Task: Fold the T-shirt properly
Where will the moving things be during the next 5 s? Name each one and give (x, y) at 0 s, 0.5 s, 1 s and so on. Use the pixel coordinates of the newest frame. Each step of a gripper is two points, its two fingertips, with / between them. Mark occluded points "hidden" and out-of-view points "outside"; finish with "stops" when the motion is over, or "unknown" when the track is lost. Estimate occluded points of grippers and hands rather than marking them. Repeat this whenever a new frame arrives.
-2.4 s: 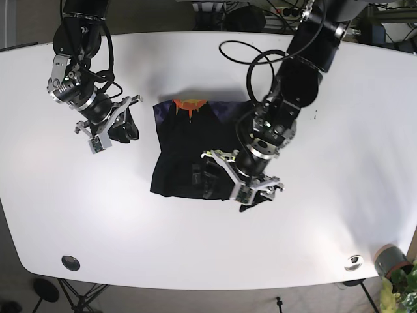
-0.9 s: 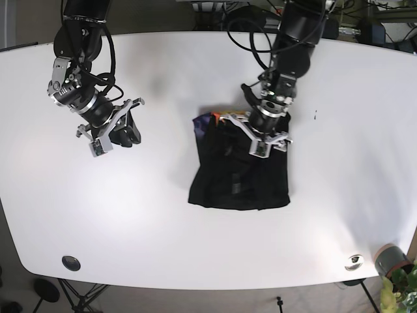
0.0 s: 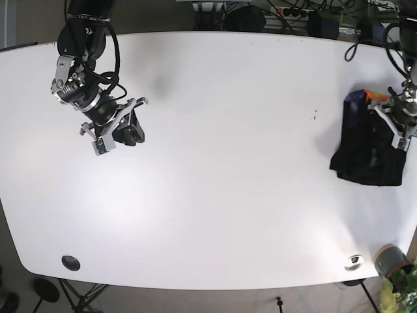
folded black T-shirt with purple and orange print: (371, 139) (397, 123) stops
camouflage T-shirt: hidden hidden hidden hidden hidden hidden (93, 216) (112, 198) (115, 194) stops
robot's left gripper: (400, 125)/(377, 118) outside/(404, 105) outside/(407, 139) (376, 166)/(352, 161) (321, 136)/(295, 133) (304, 76)/(277, 68) (300, 20)/(275, 13) (295, 38)/(270, 31) (284, 80)/(260, 73) (284, 99)/(259, 92) (271, 153)/(246, 144)
robot's right gripper: (141, 141)/(134, 143) (140, 146)/(133, 149) (132, 147)/(125, 151) (128, 155)/(120, 158) (112, 123)/(104, 124) (107, 73)/(100, 75) (110, 27)/(103, 28) (109, 56)/(102, 57) (105, 98)/(98, 100) (95, 155)/(77, 159) (79, 173)/(62, 173)

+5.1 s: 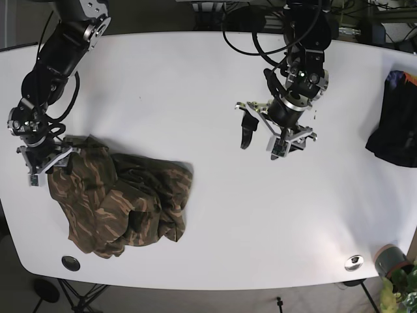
camouflage T-shirt: (115, 194) (115, 194) (115, 194) (115, 194) (115, 194) (112, 193) (108, 191) stops
robot's left gripper: (271, 161)/(246, 151) (260, 157)/(235, 145) (260, 148)/(236, 138) (262, 144)/(238, 133) (262, 144)/(238, 133) (261, 146)/(238, 135) (245, 158)/(222, 145) (218, 179)/(196, 168) (192, 173)/(173, 160) (193, 182)/(174, 171) (179, 173)/(178, 172)
robot's right gripper: (68, 175)/(52, 173) (44, 171)/(31, 165) (42, 164)/(31, 156) (54, 158)/(45, 150) (62, 159)/(53, 151) (53, 152)/(52, 152) (37, 160)/(35, 160) (39, 171)/(37, 170) stops

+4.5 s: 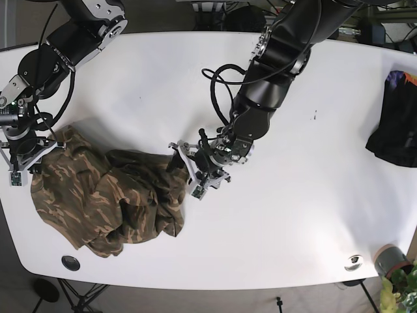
camouflage T-shirt: (107, 193) (106, 193) (117, 198) (158, 205) (180, 216) (194, 235) (208, 254) (207, 244) (208, 203) (202, 179) (199, 164)
robot's left gripper: (193, 182)/(174, 171) (179, 173)/(178, 172) (216, 199)/(214, 199) (272, 228)/(271, 228) (313, 256)/(311, 256) (345, 290)/(343, 291) (379, 294)/(377, 294) (391, 271)/(389, 271) (385, 226)/(383, 226) (375, 177)/(373, 177) (375, 141)/(373, 141)
robot's right gripper: (38, 171)/(36, 171) (38, 171)/(36, 171) (41, 186)/(39, 186) (49, 227)/(46, 227) (51, 261)/(49, 261) (38, 294)/(36, 295) outside (35, 281)/(33, 281) (48, 212)/(45, 212) (44, 153)/(42, 153) (58, 106)/(56, 106)

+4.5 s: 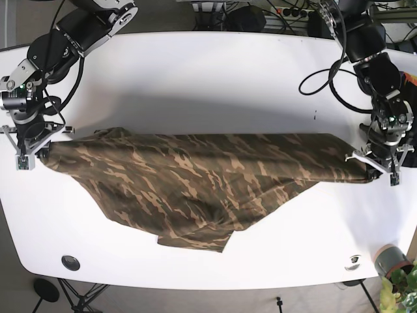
camouflage T-shirt: (202, 179) (199, 164) (196, 149) (193, 134) (194, 134) stops
robot's left gripper: (375, 177)/(373, 177) (375, 141)/(373, 141) (374, 123)/(372, 123) (372, 124)/(370, 124) (367, 126)/(365, 126) (368, 127)/(366, 127) (368, 128)/(366, 127) (370, 133)/(368, 133) stops
robot's right gripper: (44, 153)/(42, 153) (58, 106)/(56, 106) (63, 78)/(61, 78) (62, 66)/(60, 66) (69, 90)/(45, 83) (82, 158)/(57, 158) (106, 204)/(85, 204) (116, 199)/(96, 197) (118, 192)/(98, 192) (140, 195)/(120, 194) (135, 193)/(126, 193)

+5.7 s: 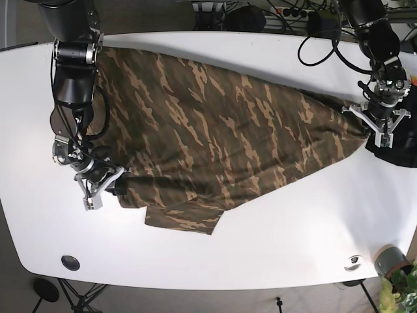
folded black T-shirt with purple and orange print: (399, 121) (399, 121) (399, 121) (399, 121) (399, 121) (399, 121) (399, 121) (399, 121) (399, 121) (399, 124) (415, 170)
camouflage T-shirt: (197, 133) (187, 151) (172, 181) (133, 211) (111, 227) (115, 226) (119, 224) (124, 220) stops
robot's left gripper: (367, 138)/(365, 138) (364, 176)/(362, 176) (344, 235)/(342, 235) (361, 301)/(359, 301) (362, 296)/(357, 296) (304, 261)/(281, 258) (247, 231)/(226, 227) (233, 213)/(213, 213) (227, 215)/(206, 213) (221, 209)/(200, 208) (221, 205)/(202, 204)
robot's right gripper: (123, 191)/(121, 191) (94, 206)/(92, 207) (69, 259)/(67, 259) outside outside (43, 297)/(42, 297) (51, 278)/(49, 278) (61, 264)/(60, 264) (65, 260)/(63, 261) (57, 260)/(55, 260) (54, 259)/(52, 259)

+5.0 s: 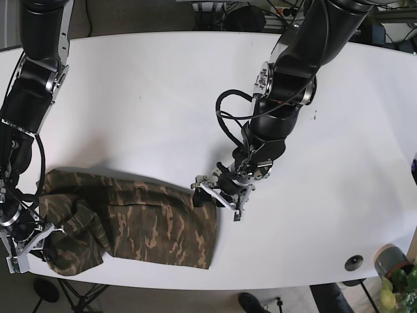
camouflage T-shirt: (123, 220) (124, 220) (124, 220) (124, 219) (124, 218) (122, 215) (121, 211) (121, 210) (121, 210) (125, 209) (137, 205)
robot's left gripper: (221, 205)/(202, 204) (209, 200)/(209, 200) (213, 206)/(212, 206) (240, 206)/(239, 206) (257, 200)/(257, 200) (275, 189)/(274, 189) (281, 185)/(281, 185) (282, 189)/(282, 189) (287, 189)/(287, 189) stops
robot's right gripper: (54, 259)/(52, 259) (61, 256)/(59, 256) (61, 256)/(59, 256) (70, 263)/(68, 263) (51, 252)/(49, 252) (54, 178)/(51, 177) (67, 193)/(40, 189) (141, 207)/(113, 215) (136, 213)/(112, 213) (143, 193)/(119, 194) (140, 191)/(139, 191)

